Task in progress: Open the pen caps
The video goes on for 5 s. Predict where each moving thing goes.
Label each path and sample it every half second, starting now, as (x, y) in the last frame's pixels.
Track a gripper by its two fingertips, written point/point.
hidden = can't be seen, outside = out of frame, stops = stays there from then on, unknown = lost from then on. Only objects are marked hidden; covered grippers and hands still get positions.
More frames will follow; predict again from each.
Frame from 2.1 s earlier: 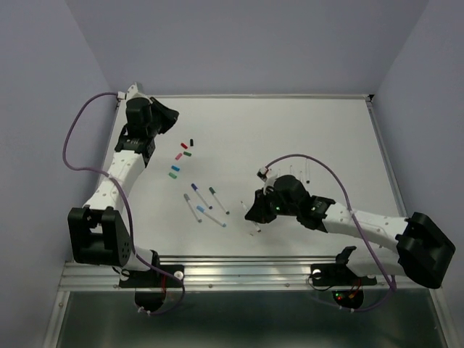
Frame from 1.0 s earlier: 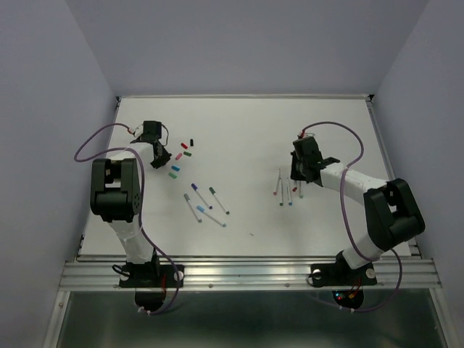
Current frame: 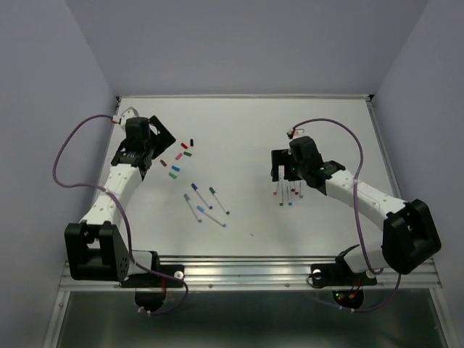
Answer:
white pen with green end: (220, 202) (220, 202) (220, 202) (220, 193) (219, 183) (218, 173) (216, 172) (216, 171) (226, 191) (250, 214) (273, 197)
green pen cap: (212, 191) hidden hidden hidden hidden (210, 159) hidden hidden hidden hidden hidden
robot's left gripper: (153, 151)/(172, 137) (161, 161)/(180, 147) (159, 163)/(178, 149) (172, 165)/(190, 153) (200, 160)/(213, 153) (207, 158)/(216, 153) (212, 156)/(214, 155) (213, 156)/(215, 155) (213, 156)/(215, 154) (175, 123)/(177, 121) (170, 154)/(172, 153)
robot's right gripper: (270, 174)/(292, 171) (220, 207)/(238, 193) (218, 206)/(227, 198) (224, 202)/(225, 202) (221, 176)/(222, 175) (219, 174)/(220, 174) (216, 173)/(217, 172) (210, 174)/(217, 169) (215, 177)/(216, 176) (238, 214)/(240, 213) (284, 182)/(285, 182)

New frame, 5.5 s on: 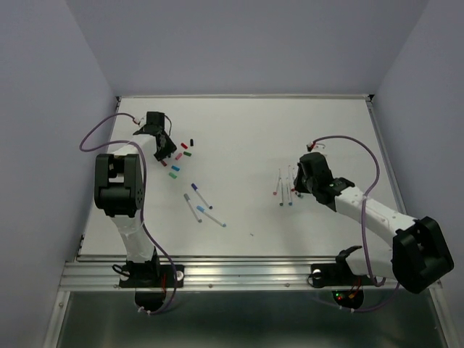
white pen with light blue end: (213, 217) (213, 217) (213, 217) (213, 217) (213, 217) (213, 217) (213, 217) (213, 217) (212, 197) (217, 176) (220, 172)
light blue pen cap: (200, 209) (200, 209) (200, 209) (200, 209) (200, 209) (200, 209) (200, 208) (200, 208) (200, 186) (208, 164) (211, 160)
robot's left gripper: (165, 156)/(173, 152) (159, 147)/(177, 135) (161, 159)/(179, 147) (163, 159)/(181, 147) (163, 162)/(180, 149) (162, 166)/(179, 153) (161, 166)/(179, 153) (162, 167)/(179, 153) (176, 159)/(192, 148) (199, 157)/(211, 149) (208, 157)/(216, 152)
robot's right gripper: (296, 181)/(298, 181) (298, 175)/(300, 175) (288, 176)/(293, 176) (271, 175)/(292, 172) (222, 215)/(237, 198) (210, 224)/(223, 206) (213, 219)/(216, 216) (214, 220)/(216, 219) (210, 198)/(212, 197) (218, 176)/(220, 174) (221, 172)/(222, 170)

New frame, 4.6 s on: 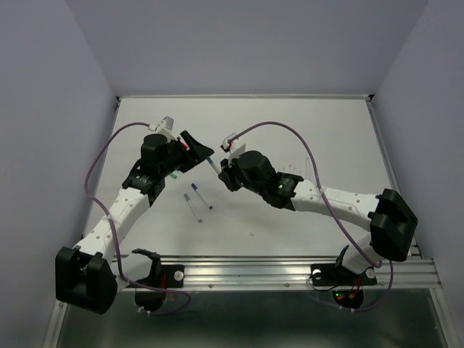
white pen with light blue end: (219, 173) (220, 172) (220, 172) (221, 171) (225, 171) (227, 164) (202, 144) (212, 158) (219, 165) (234, 192) (266, 189)
light blue pen cap: (210, 160) (212, 159) (211, 159) (212, 158) (217, 157) (218, 150) (193, 132) (203, 145) (210, 152) (198, 136) (184, 135)
robot's left gripper: (202, 157)/(213, 150) (208, 157)/(216, 152) (213, 154)/(215, 153) (215, 154)/(217, 153) (216, 153)/(218, 152) (222, 146)/(224, 145) (189, 125)/(191, 123) (206, 143)/(208, 141) (208, 144)/(209, 142) (193, 124)/(195, 123) (178, 142)/(180, 141)
robot's right gripper: (219, 173)/(221, 172) (220, 172)/(222, 171) (220, 173)/(221, 172) (217, 172)/(223, 168) (219, 168)/(220, 168) (232, 176)/(232, 176) (243, 205)/(243, 205) (220, 175)/(230, 167) (211, 168)/(212, 167) (234, 216)/(235, 215) (262, 187)/(264, 187)

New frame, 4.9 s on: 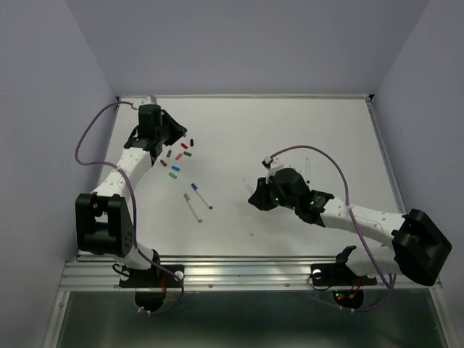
white pen with light blue end: (252, 193) (297, 182) (310, 187) (314, 191) (315, 192) (315, 192) hidden hidden hidden (315, 192) (315, 192)
light blue pen cap: (184, 135) hidden (160, 175) (162, 175) (162, 175) (162, 175) (162, 175) (162, 175) hidden hidden hidden
white pen with dark blue end: (203, 198) (203, 198) (203, 198) (203, 198) (203, 198) (203, 198) (203, 198) (214, 200) (217, 187) (220, 180) (222, 178)
dark blue pen cap: (194, 186) (194, 186) (194, 186) (194, 186) (194, 186) (194, 186) hidden (207, 190) (207, 174) (211, 167) (214, 165)
robot's left gripper: (183, 132)/(185, 130) (161, 164)/(163, 162) (159, 174)/(161, 172) (156, 178)/(165, 170) (152, 170)/(168, 155) (151, 167)/(167, 151) (149, 169)/(166, 153) (152, 170)/(168, 154) (193, 167)/(208, 157) (211, 163)/(217, 159) (216, 161)/(218, 160)
robot's right gripper: (249, 199)/(251, 198) (304, 180)/(306, 181) (314, 186)/(316, 187) (309, 192)/(314, 194) (301, 186)/(322, 192) (224, 196)/(243, 184) (199, 198)/(214, 183) (210, 195)/(210, 195) (216, 186)/(216, 186) (217, 175)/(217, 175) (218, 174)/(219, 173)

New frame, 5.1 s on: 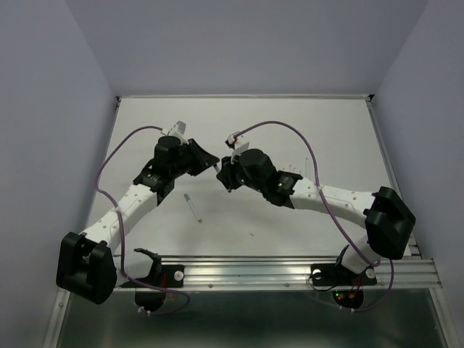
white pen with dark blue end: (222, 178) (221, 170) (248, 220) (263, 189) (265, 186) stops
dark blue pen cap: (214, 165) (213, 158) hidden hidden (184, 170) stops
robot's left gripper: (217, 160)/(218, 159) (214, 153)/(216, 152) (173, 120)/(174, 119) (185, 162)/(187, 161) (178, 170)/(188, 165) (175, 160)/(194, 148) (165, 155)/(184, 142) (155, 158)/(173, 143) (144, 164)/(161, 148) stops
robot's right gripper: (217, 174)/(221, 172) (216, 173)/(217, 172) (242, 219)/(243, 219) (260, 186)/(261, 186) (260, 184)/(262, 184) (263, 177)/(265, 177) (258, 178)/(274, 177) (208, 196)/(228, 184) (191, 213)/(208, 198) (191, 210)/(197, 205) (194, 208)/(194, 208)

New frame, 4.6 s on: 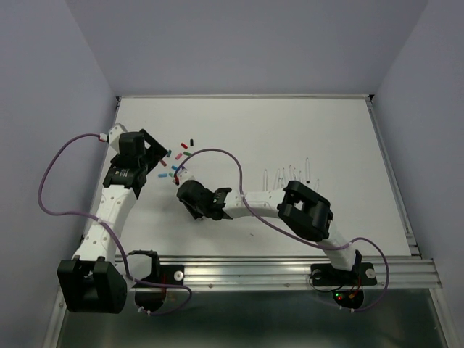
white pen with grey end: (194, 210) (197, 207) (220, 179) (219, 175) (219, 174) (218, 171) (234, 188) (257, 188) stops
grey pen cap: hidden hidden (211, 166) (211, 161) (210, 160) (209, 157) (193, 148) (184, 163) (189, 176) (190, 180) (190, 181)
robot's left gripper: (143, 166)/(161, 149) (148, 165)/(165, 149) (187, 161)/(204, 151) (206, 158)/(214, 154) (212, 155)/(214, 154) (209, 150)/(211, 149) (179, 111)/(181, 110) (183, 159)/(185, 157) (186, 174)/(190, 172) (179, 168)/(195, 159) (139, 149)/(158, 132)
robot's right gripper: (192, 209)/(196, 206) (197, 207)/(197, 207) (218, 172)/(218, 172) (218, 171)/(218, 171) (218, 171)/(218, 171) (215, 171)/(215, 171) (226, 217)/(226, 217) (257, 186)/(257, 186) (257, 184)/(257, 184) (250, 183)/(266, 183) (283, 154)/(307, 160)

